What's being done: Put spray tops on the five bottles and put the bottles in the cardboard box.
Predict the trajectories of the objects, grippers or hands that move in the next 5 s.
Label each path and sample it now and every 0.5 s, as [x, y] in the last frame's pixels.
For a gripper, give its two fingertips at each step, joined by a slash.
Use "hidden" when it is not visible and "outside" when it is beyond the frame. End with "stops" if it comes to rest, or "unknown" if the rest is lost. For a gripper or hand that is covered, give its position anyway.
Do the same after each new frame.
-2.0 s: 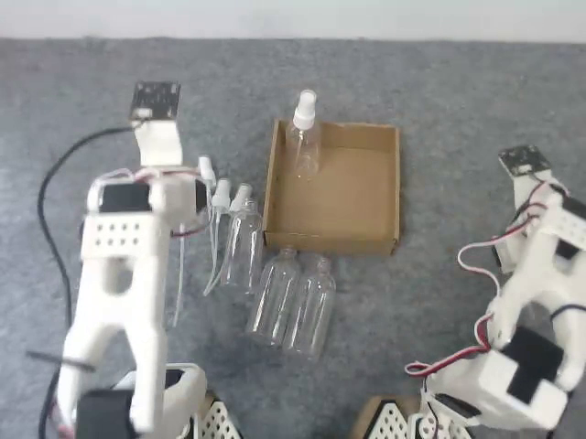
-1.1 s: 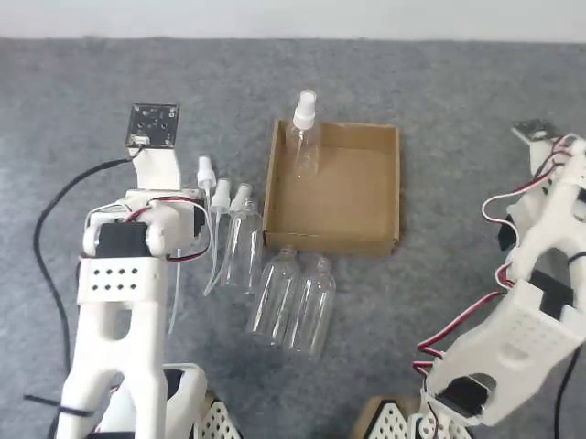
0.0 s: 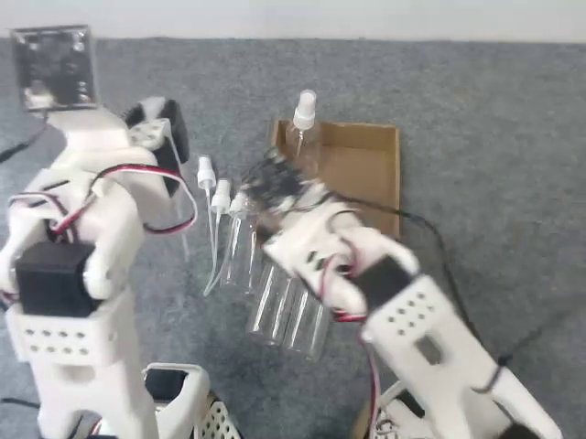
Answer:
white spray top: [165, 157] [152, 132] [168, 129] [187, 136] [179, 125] [208, 164] [234, 171] [244, 179] [250, 183] [247, 177] [254, 177]
clear plastic bottle: [284, 238] [255, 252] [253, 247] [253, 247] [253, 247] [253, 247] [263, 236] [263, 236] [271, 231] [272, 226] [274, 221]
left gripper: [142, 105]/[168, 102] [113, 83]/[137, 71] [130, 78]/[153, 67] [155, 87]/[177, 77] [146, 78]/[169, 67] [183, 120]/[204, 114] [208, 134]/[231, 132] [221, 146]/[243, 143] [226, 160]/[251, 160] [210, 152]/[240, 152] [179, 140]/[225, 140]
right gripper: [257, 229]/[289, 205] [226, 246]/[256, 216] [219, 239]/[252, 209] [219, 238]/[252, 208] [219, 238]/[252, 208] [219, 238]/[252, 208] [225, 225]/[263, 190] [225, 225]/[263, 190] [237, 218]/[272, 187] [239, 211]/[274, 183] [237, 205]/[277, 182]

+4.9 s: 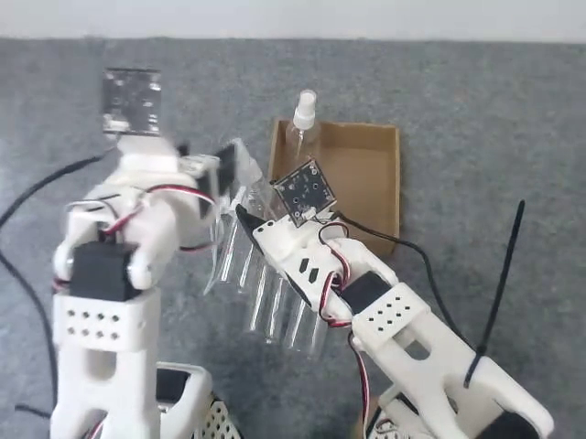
white spray top: [254, 177] [254, 177] [256, 178] [282, 149] [256, 145] [275, 138] [324, 131] [374, 123] [370, 125] stops
clear plastic bottle: [274, 221] [274, 221] [274, 221] [292, 197] [268, 190] [284, 180] [326, 167] [369, 155] [366, 155] stops
left gripper: [184, 144]/[232, 144] [160, 127]/[199, 125] [183, 139]/[222, 140] [176, 162]/[215, 165] [213, 196]/[259, 219] [223, 211]/[262, 235] [214, 213]/[239, 226] [206, 216]/[215, 217] stops
right gripper: [237, 205]/[277, 182] [237, 205]/[277, 182] [238, 205]/[278, 182] [261, 174]/[305, 157] [238, 174]/[281, 154] [258, 162]/[300, 145] [306, 141]/[346, 131] [353, 120]/[392, 118] [350, 123]/[388, 120] stops

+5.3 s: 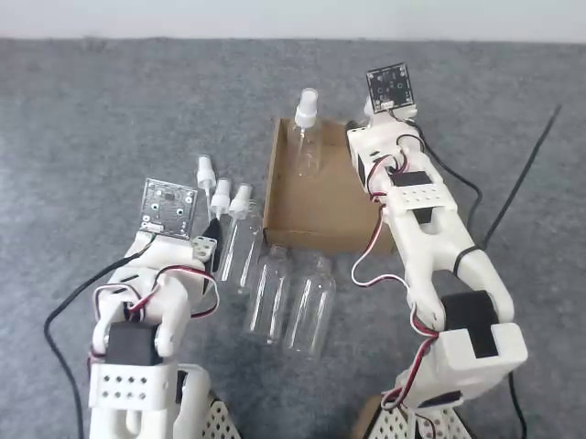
clear plastic bottle: [311, 310] [311, 310] [311, 310] [311, 310] [311, 310] [311, 310] [311, 310] [311, 310] [311, 310] [312, 309] [329, 303]
left gripper: [206, 216]/[215, 217] [206, 216]/[215, 217] [206, 216]/[215, 217] [206, 216]/[215, 217] [206, 216]/[215, 217] [205, 213]/[214, 214] [186, 215]/[195, 216] [156, 222]/[166, 222] stops
right gripper: [351, 122]/[387, 120] [351, 122]/[390, 120] [345, 124]/[392, 121] [346, 120]/[392, 117] [347, 93]/[394, 91] [352, 106]/[400, 99] [334, 187]/[381, 177] [299, 291]/[344, 281] [292, 308]/[337, 303] [291, 310]/[333, 310] [312, 307]/[347, 306]

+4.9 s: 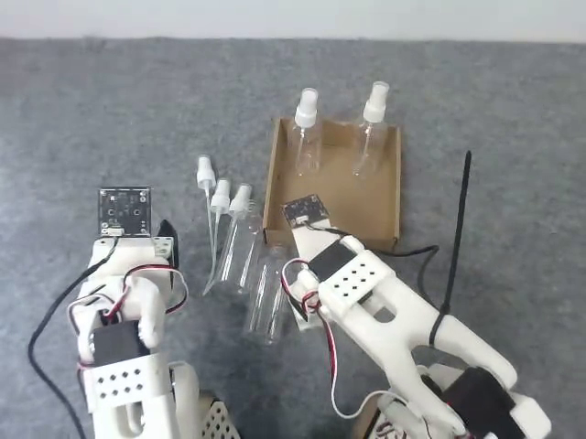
white spray top: [209, 196] [209, 196] [209, 196] [209, 196] [209, 196] [200, 200] [191, 204] [179, 200] [175, 221] [187, 265] [189, 266]
clear plastic bottle: [317, 305] [380, 297] [429, 295] [477, 294] [526, 292] [526, 292] [526, 292] [525, 291] [521, 287] [518, 279] [520, 268]
left gripper: [155, 219]/[164, 219] [155, 219]/[164, 219] [157, 199]/[174, 199] [160, 178]/[184, 179] [163, 157]/[194, 159] [174, 165]/[198, 167] [185, 172]/[202, 174] [177, 167]/[193, 169] [174, 188]/[190, 191] [185, 236]/[201, 240] [187, 237]/[204, 240]
right gripper: [299, 308]/[334, 308] [363, 303]/[397, 298] [411, 299]/[445, 293] [458, 296]/[493, 287] [506, 293]/[540, 282] [506, 293]/[540, 282] [506, 293]/[540, 282] [506, 292]/[539, 281] [501, 288]/[535, 277] [497, 280]/[531, 268] [501, 271]/[535, 258]

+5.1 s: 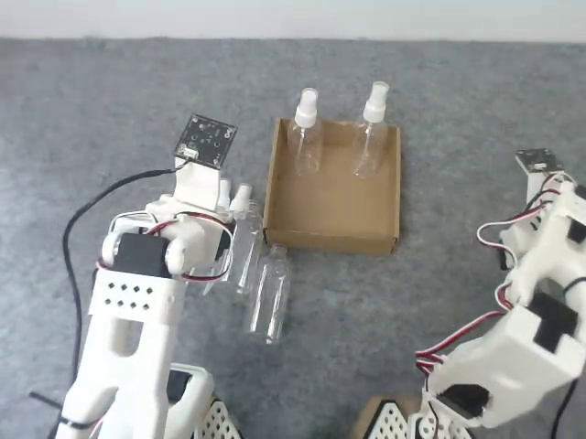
white spray top: [190, 266] [186, 251] [167, 191] [161, 149] [180, 143] [217, 162] [249, 192] [264, 204] [268, 204] stops
clear plastic bottle: [521, 265] [516, 239] [404, 230] [299, 251] [270, 264] [273, 262] [281, 259] [291, 252] [290, 249] [287, 244] [287, 244]
left gripper: [188, 237]/[204, 241] [189, 209]/[209, 212] [154, 146]/[184, 145] [131, 106]/[164, 101] [149, 97]/[180, 91] [192, 119]/[220, 115] [228, 156]/[253, 155] [242, 170]/[266, 172] [231, 157]/[262, 161] [216, 140]/[255, 145] [192, 144]/[230, 146]
right gripper: [502, 269]/[536, 256] [495, 243]/[530, 229] [377, 226]/[414, 204] [268, 241]/[304, 211] [237, 257]/[271, 222] [241, 261]/[274, 223] [248, 257]/[279, 219] [255, 246]/[283, 210] [254, 239]/[285, 207] [253, 230]/[288, 203] [253, 230]/[288, 202]

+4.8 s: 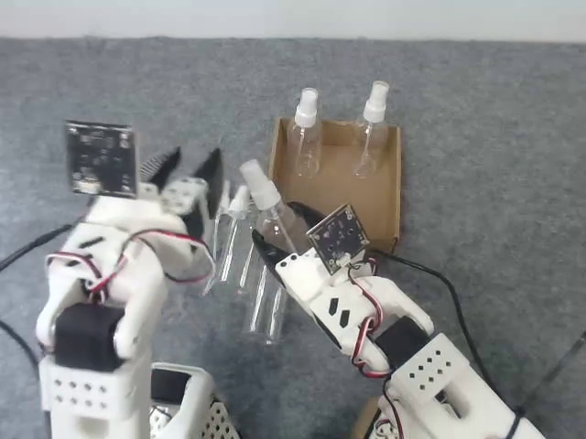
white spray top: [270, 200] [273, 203] [274, 213] [277, 159] [284, 129] [298, 133] [311, 137] [307, 146] [304, 154] stops
clear plastic bottle: [287, 244] [287, 244] [288, 246] [287, 200] [290, 172] [300, 171] [309, 169] [306, 175] [303, 180] stops
left gripper: [179, 147]/[219, 147] [210, 140]/[246, 144] [220, 149]/[255, 156] [220, 188]/[263, 201] [220, 211]/[262, 225] [220, 209]/[247, 218] [220, 208]/[233, 210] [187, 198]/[198, 200] [161, 190]/[170, 191] stops
right gripper: [253, 230]/[288, 202] [253, 230]/[288, 203] [254, 233]/[290, 205] [254, 180]/[296, 157] [260, 149]/[304, 130] [272, 151]/[317, 136] [285, 153]/[330, 142] [284, 155]/[325, 146] [283, 161]/[321, 152] stops

